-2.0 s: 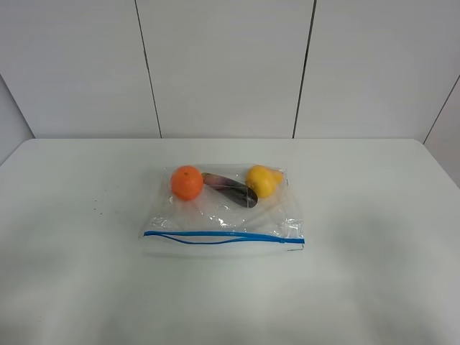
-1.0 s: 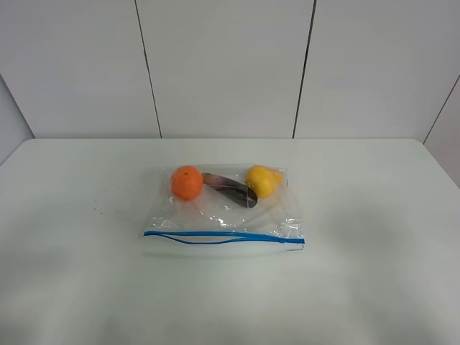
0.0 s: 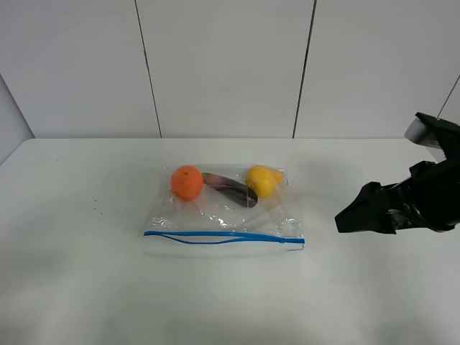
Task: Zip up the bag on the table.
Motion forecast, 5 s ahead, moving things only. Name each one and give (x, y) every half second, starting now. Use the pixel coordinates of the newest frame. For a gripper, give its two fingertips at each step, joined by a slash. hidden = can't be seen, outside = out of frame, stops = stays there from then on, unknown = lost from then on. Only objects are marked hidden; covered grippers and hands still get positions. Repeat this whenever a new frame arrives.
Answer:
right gripper: (336, 220)/(339, 231) (333, 216)/(345, 237) (329, 206)/(341, 231) (326, 203)/(342, 226) (308, 214)/(325, 236) (303, 215)/(319, 239) (284, 214)/(304, 236) (269, 208)/(290, 229) (271, 215)/(288, 230) (276, 224)/(284, 230) (275, 225)/(280, 229)

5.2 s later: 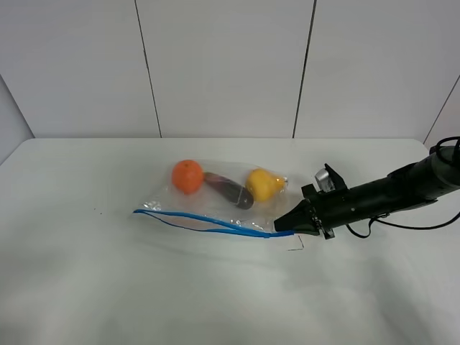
clear zip bag with blue zipper: (219, 199) (217, 197) (217, 189) stops
left gripper: outside outside outside outside outside (27, 114)/(22, 128) (18, 73)/(27, 84) (111, 93)/(131, 102) (220, 164)/(238, 174) (259, 184)/(267, 196) (262, 174)/(265, 190)
right gripper: (275, 225)/(278, 229) (272, 221)/(275, 226) (273, 207)/(276, 212) (274, 196)/(277, 201) (275, 196)/(277, 202) (275, 197)/(277, 203) stops

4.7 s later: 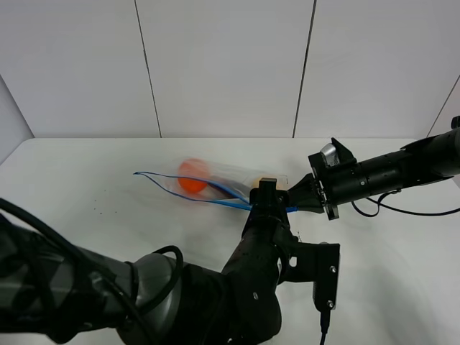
orange: (193, 176) (193, 176) (193, 176) (193, 176) (193, 176) (193, 175) (194, 174) (195, 173) hidden (199, 172) (201, 170)
left gripper: (268, 180)/(271, 193) (256, 170)/(261, 187) (262, 174)/(264, 181) (263, 174)/(263, 177) (261, 172)/(261, 176) (253, 166)/(253, 170) (235, 157)/(235, 161) (218, 146)/(218, 150) (193, 135)/(193, 138) (172, 129)/(172, 132) (154, 124)/(154, 128)

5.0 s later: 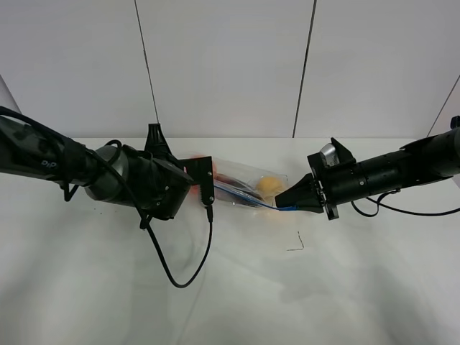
left gripper: (155, 124)/(155, 128) (147, 123)/(148, 126) (141, 122)/(142, 126) (135, 120)/(141, 128) (126, 114)/(138, 123) (115, 103)/(127, 103) (107, 93)/(115, 82) (98, 84)/(104, 60) (75, 78)/(80, 47) outside outside
right gripper: (275, 200)/(277, 206) (276, 201)/(278, 206) (277, 203)/(279, 209) (277, 204)/(280, 210) (277, 205)/(280, 211) (277, 205)/(280, 211) (277, 206)/(280, 211) (277, 206)/(280, 212) (278, 207)/(281, 213) (279, 210)/(282, 217) (279, 211)/(282, 217)

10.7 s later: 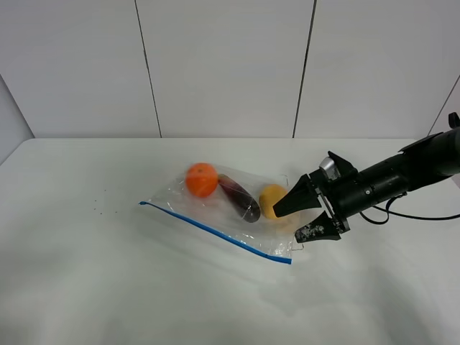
right gripper: (275, 211)/(296, 236) (323, 209)/(362, 218) (376, 175)/(431, 171) (397, 130)/(458, 123) (433, 154)/(436, 161) outside outside outside outside outside outside

